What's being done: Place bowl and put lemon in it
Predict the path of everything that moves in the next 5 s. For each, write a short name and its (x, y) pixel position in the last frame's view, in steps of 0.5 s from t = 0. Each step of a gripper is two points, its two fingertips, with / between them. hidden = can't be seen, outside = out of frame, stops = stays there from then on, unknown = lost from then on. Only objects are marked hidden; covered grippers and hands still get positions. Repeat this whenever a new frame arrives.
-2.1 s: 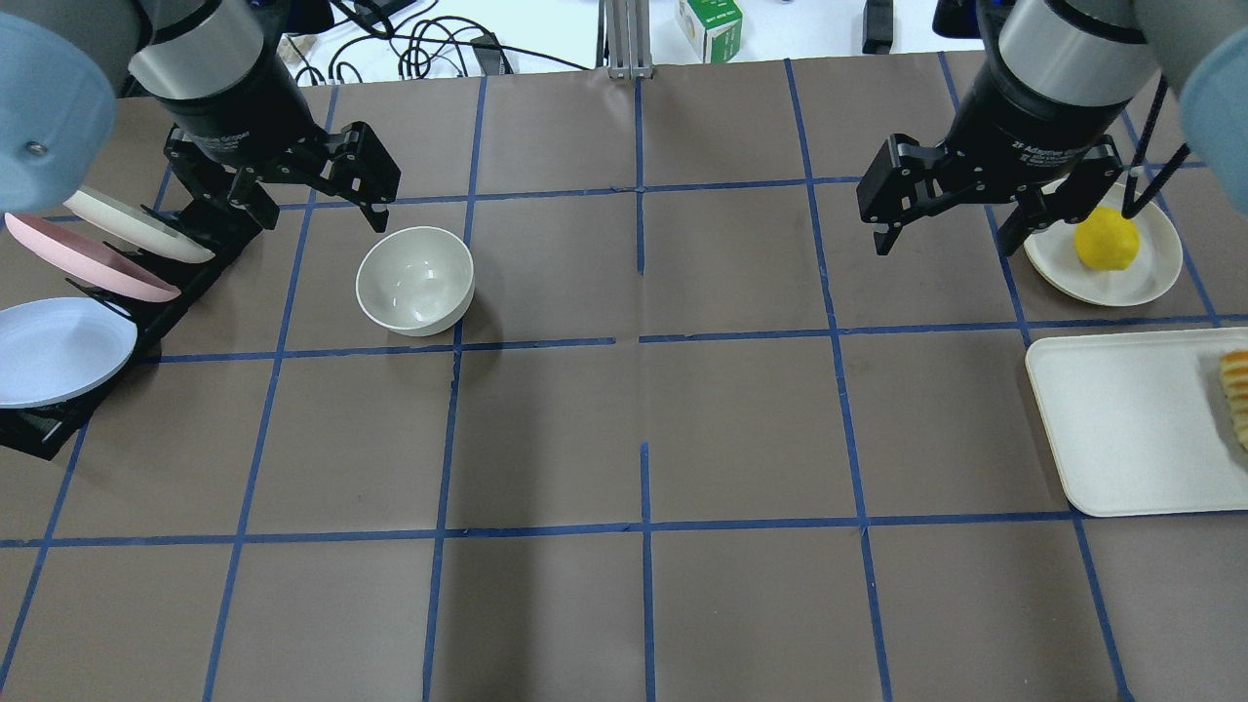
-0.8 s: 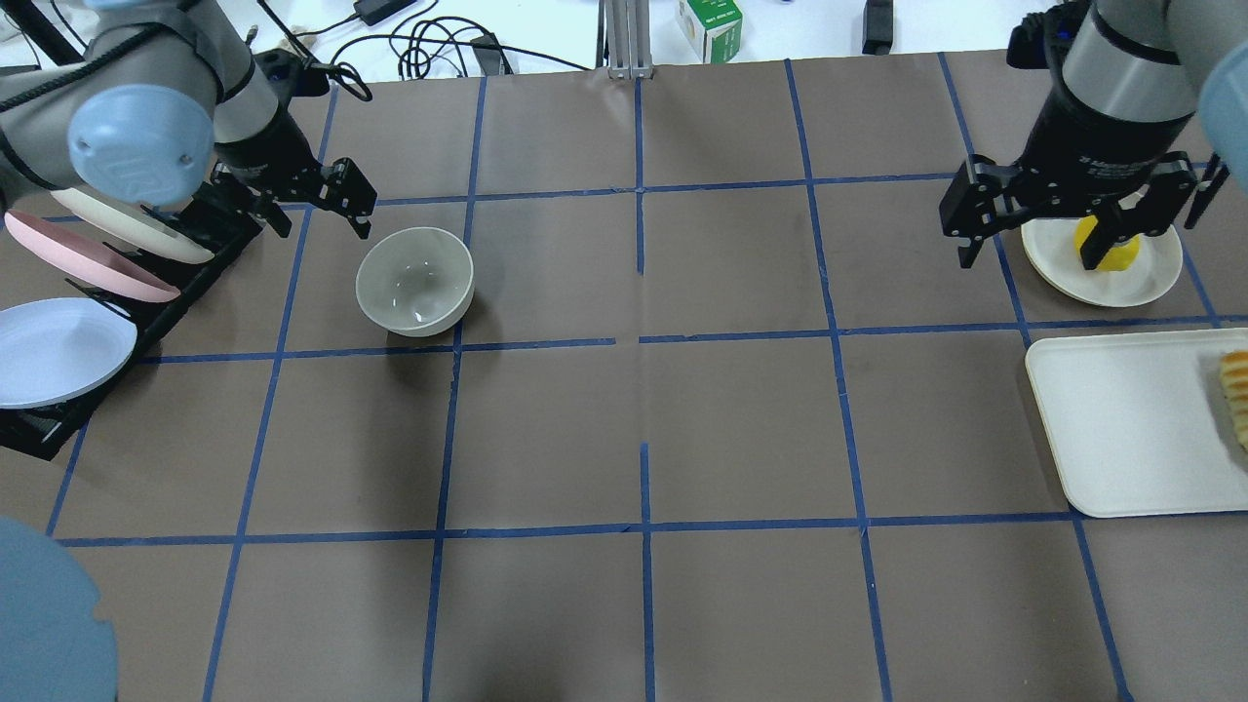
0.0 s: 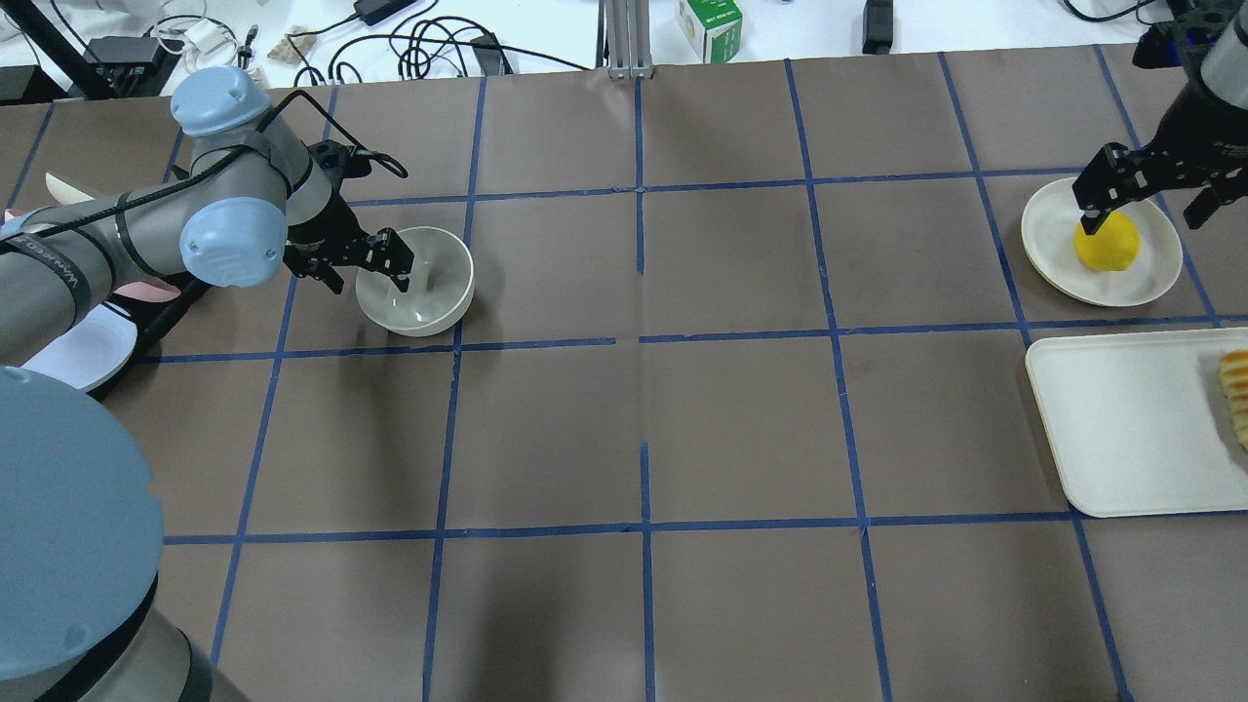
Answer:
white bowl: (413, 281) (415, 280) (429, 278) (513, 269) (595, 272) (628, 290) (628, 307) stops
yellow lemon: (1106, 240) (1106, 240) (1106, 240) (1106, 240) (1106, 240) (1113, 236) (1126, 231) (1060, 209) (864, 213) (737, 255) (658, 284)
robot's left gripper: (344, 288)/(404, 286) (371, 294)/(394, 292) (380, 290)/(380, 290) (449, 272)/(449, 272) (555, 288)/(555, 288) (582, 309)/(582, 309) (576, 325)/(589, 321) (523, 280)/(580, 264) (402, 218)/(480, 213) (312, 199)/(402, 198) (287, 205)/(383, 206)
robot's right gripper: (1091, 226)/(1187, 221) (1103, 218)/(1187, 211) (1103, 221)/(1181, 217) (1091, 224)/(1165, 222) (1078, 228)/(1149, 227) (1070, 234)/(1130, 236) (1090, 228)/(1138, 231) (1027, 200)/(1081, 204) (835, 209)/(891, 210) (683, 255)/(735, 255) (619, 281)/(667, 281)

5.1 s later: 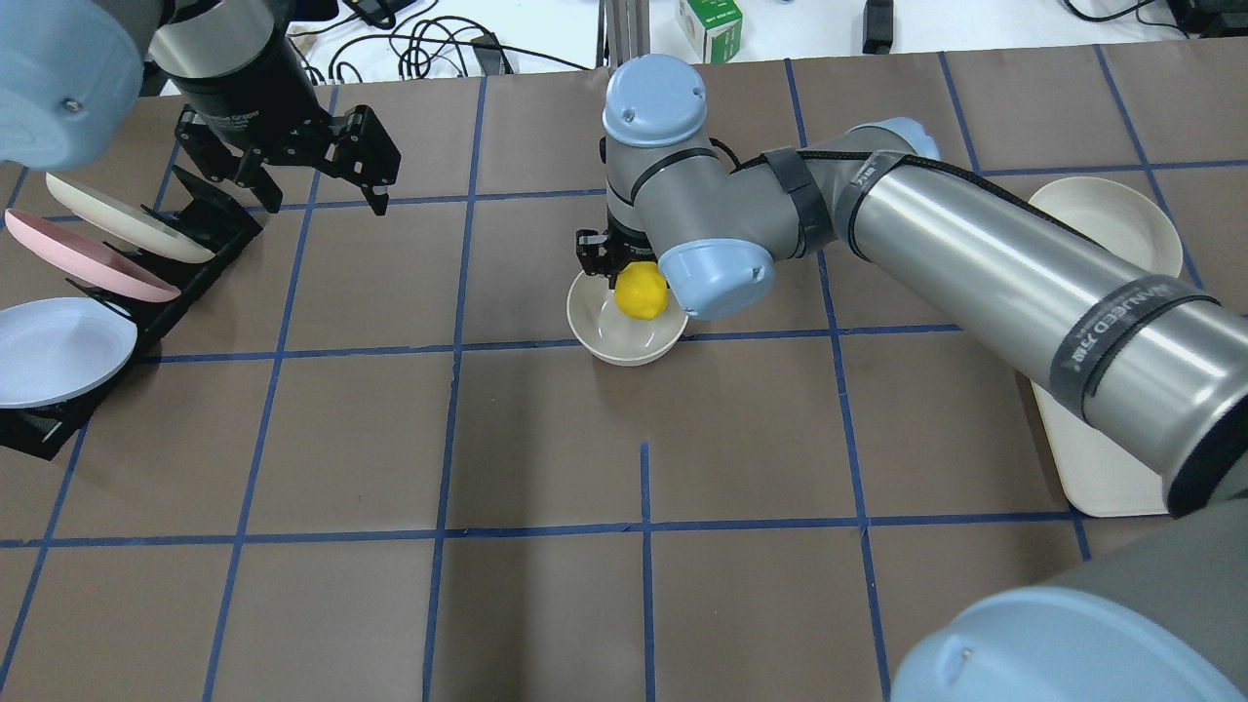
robot's right gripper: (616, 282)/(664, 282) (613, 288)/(659, 288) (612, 300)/(658, 299) (611, 308)/(657, 307) (599, 293)/(667, 291) (673, 246)/(752, 246) (811, 214)/(908, 217) (876, 217)/(978, 220) stops

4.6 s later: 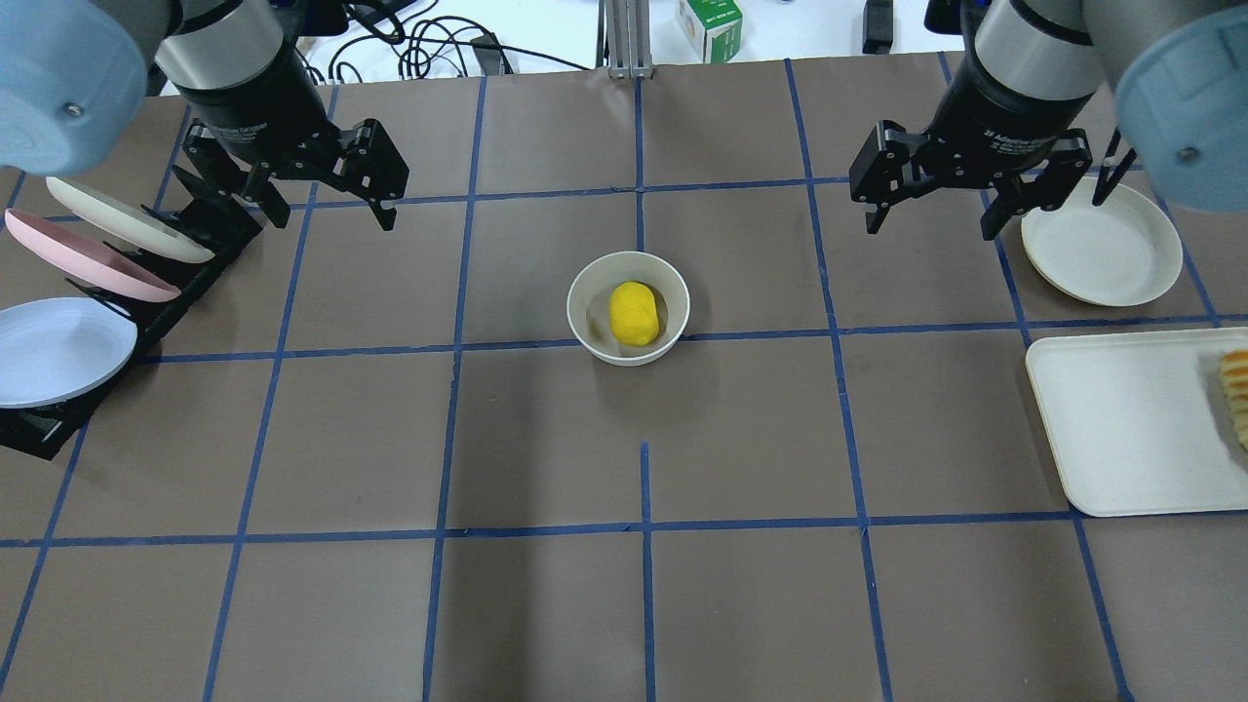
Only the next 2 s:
robot's left gripper: (291, 221)/(388, 222) (295, 223)/(391, 224) (297, 223)/(392, 224) (328, 220)/(419, 217) (303, 221)/(400, 220)

